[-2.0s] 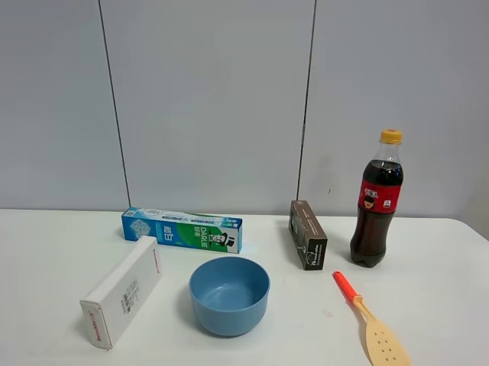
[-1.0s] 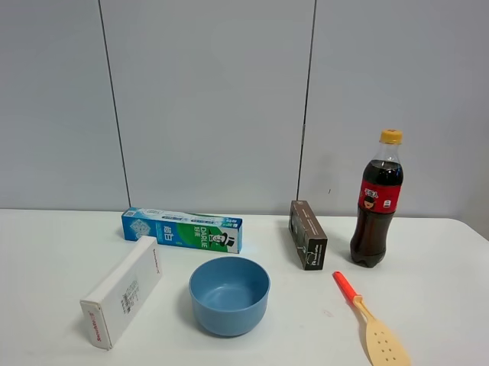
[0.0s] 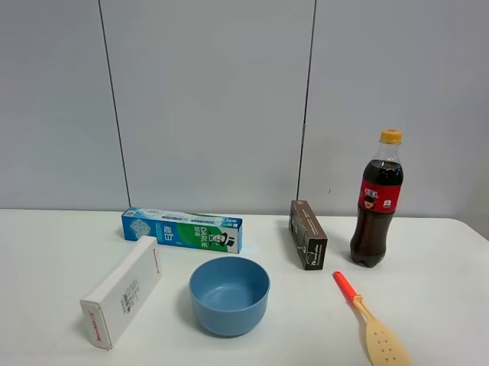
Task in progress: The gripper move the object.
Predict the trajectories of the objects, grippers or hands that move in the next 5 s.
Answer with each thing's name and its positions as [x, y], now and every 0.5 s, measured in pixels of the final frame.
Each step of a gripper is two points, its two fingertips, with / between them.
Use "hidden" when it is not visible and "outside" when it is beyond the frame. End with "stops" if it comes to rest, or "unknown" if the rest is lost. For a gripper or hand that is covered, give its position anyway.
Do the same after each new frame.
cola bottle with yellow cap: [378, 202] [378, 202] [378, 202] [378, 202] [378, 202] [378, 202] [378, 202] [378, 202] [379, 202] [383, 202] [336, 141]
black robot gripper: outside outside outside [433, 190]/[448, 165] [397, 202]/[413, 185] [373, 206]/[390, 194] [364, 202]/[383, 192] [354, 200]/[377, 191] [354, 207]/[365, 194] [359, 207]/[368, 195] [305, 145]/[321, 137]

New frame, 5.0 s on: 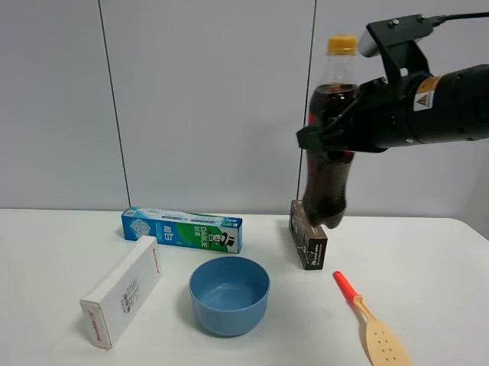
cola bottle with yellow cap: [332, 136] [218, 148] [205, 201] [205, 224] [205, 234] [208, 234] [218, 236] stops
black robot gripper: [300, 140]/[317, 132] [183, 151]/[201, 141] [171, 216]/[183, 201] [173, 247]/[181, 228] [173, 263]/[181, 242] [173, 254]/[183, 234] [176, 239]/[186, 217] [181, 192]/[194, 166] [208, 128]/[226, 92] [248, 112]/[269, 76] [351, 121]/[371, 90]

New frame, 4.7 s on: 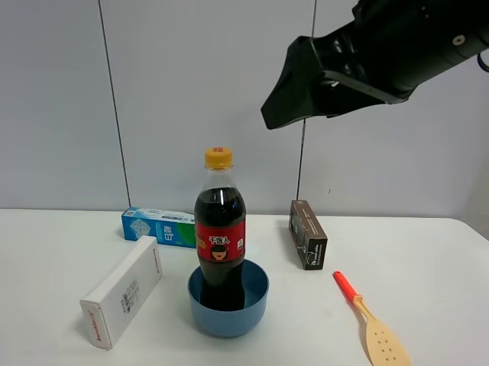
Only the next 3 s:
black robot gripper: [266, 119]/[287, 85] [419, 123]/[437, 94] outside outside outside outside outside

